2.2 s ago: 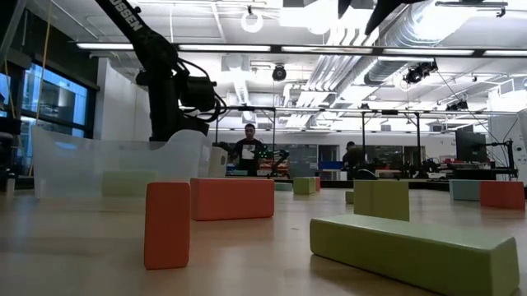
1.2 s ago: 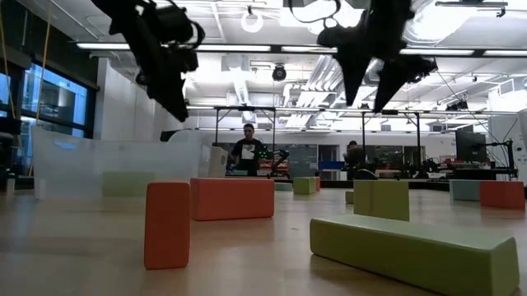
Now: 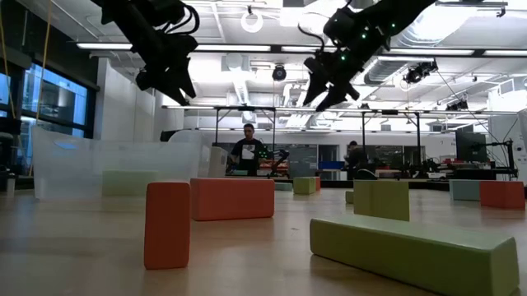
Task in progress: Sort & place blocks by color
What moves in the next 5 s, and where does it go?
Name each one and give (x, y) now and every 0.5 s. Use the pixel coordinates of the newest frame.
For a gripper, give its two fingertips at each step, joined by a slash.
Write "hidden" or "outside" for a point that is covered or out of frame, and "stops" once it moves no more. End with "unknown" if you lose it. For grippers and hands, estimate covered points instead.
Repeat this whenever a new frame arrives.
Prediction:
small red block: (316, 184) (316, 184) (316, 184) (316, 184) (316, 184) (316, 184) (317, 184) (318, 184) (318, 174) (310, 145) (309, 109)
robot's right gripper: (302, 104)/(314, 111) (291, 90)/(302, 96) (293, 130)/(306, 135) (299, 156)/(312, 159) (301, 171)/(314, 173) (304, 182)/(317, 182) (304, 182)/(317, 183) (309, 185)/(317, 185) (314, 180)/(320, 180) (303, 148)/(310, 148) (299, 108)/(306, 107)

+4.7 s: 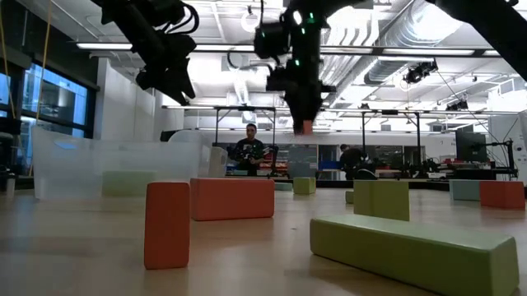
small red block: (305, 127) (311, 98) (313, 65) (332, 39) (421, 41) (504, 43) hidden hidden hidden hidden hidden
robot's right gripper: (299, 128)/(305, 127) (309, 101)/(315, 99) (304, 74)/(313, 73) (313, 38)/(321, 38) (399, 45)/(408, 46) (517, 40)/(525, 46) outside outside outside outside outside

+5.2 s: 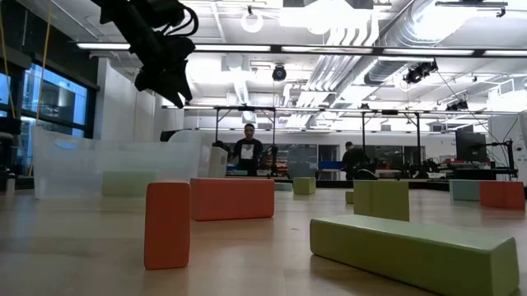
clear plastic bin: (524, 132) (524, 132) (521, 140) (518, 153) stops
robot's left gripper: (184, 105)/(190, 100) (183, 105)/(190, 100) (171, 112)/(180, 107) (193, 100)/(199, 93) (207, 72)/(210, 67) (229, 57)/(230, 55) (261, 74)/(262, 75) (280, 117)/(280, 120) (283, 158)/(279, 162) (283, 172)/(276, 177) (282, 174)/(275, 179)
robot's right gripper: outside outside outside (491, 95)/outside (412, 57)/(447, 73) (340, 7)/(363, 25) outside/(343, 1) outside/(343, 6) (327, 4)/(345, 12) stops

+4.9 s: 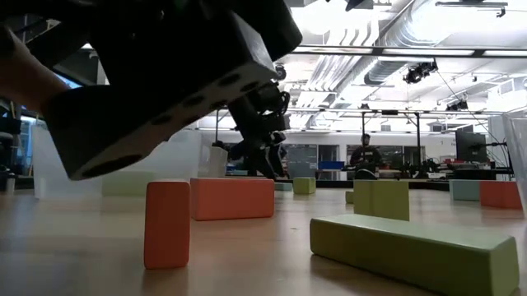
long red block: (167, 224) (175, 224) (189, 222) (196, 221) stops
robot's left gripper: (281, 174)/(275, 179) (284, 178)/(277, 182) (280, 183)/(274, 187) (276, 186)/(275, 187) (269, 181)/(269, 181) (273, 148)/(273, 148) (284, 140)/(285, 140) (282, 150)/(288, 146) (285, 167)/(292, 165) (280, 176)/(286, 174) (283, 177)/(289, 175)

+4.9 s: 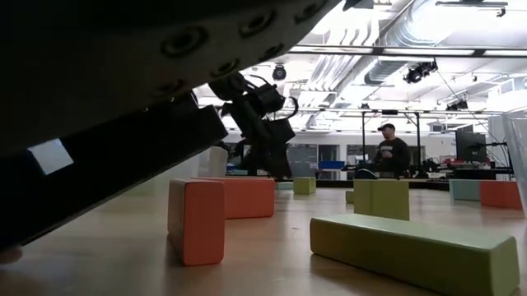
robot's left gripper: (283, 177)/(289, 175) (279, 160)/(284, 158) (268, 108)/(274, 105) (247, 55)/(253, 52) (221, 24)/(227, 20) (215, 30)/(221, 27) stops
robot's right gripper: (323, 4)/(341, 13) (324, 8)/(341, 16) (314, 22)/(327, 28) (308, 31)/(317, 36) (290, 69)/(292, 71) (282, 125)/(281, 125) (280, 152)/(277, 151) (281, 174)/(276, 172) (290, 187)/(283, 184) (293, 190)/(287, 187) (295, 193)/(292, 192)

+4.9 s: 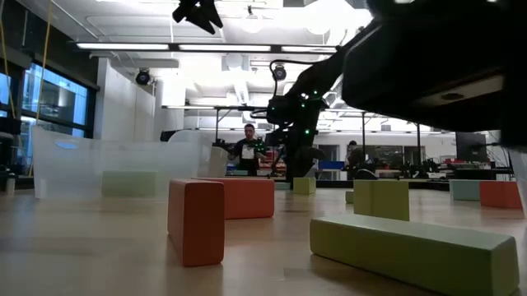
flat teal block: (281, 186) (273, 162) (262, 119) (260, 98) (255, 93) (250, 90) (240, 81) (235, 76) (233, 75) (234, 79) (225, 87)
robot's left gripper: (214, 31)/(220, 28) (214, 31)/(220, 28) (203, 41)/(209, 37) (199, 54)/(206, 48) (214, 72)/(220, 64) (226, 82)/(230, 71) (228, 83)/(232, 71) (230, 82)/(233, 70) (234, 77)/(235, 73) (236, 75)/(236, 75) (225, 88)/(225, 88)
robot's right gripper: (294, 193)/(291, 192) (279, 165)/(278, 164) (271, 119)/(271, 119) (266, 102)/(266, 101) (263, 97)/(262, 96) (258, 94)/(259, 92) (247, 87)/(249, 85) (238, 79)/(241, 78) (240, 80)/(242, 78) (242, 81)/(245, 78) (244, 76)/(249, 71)

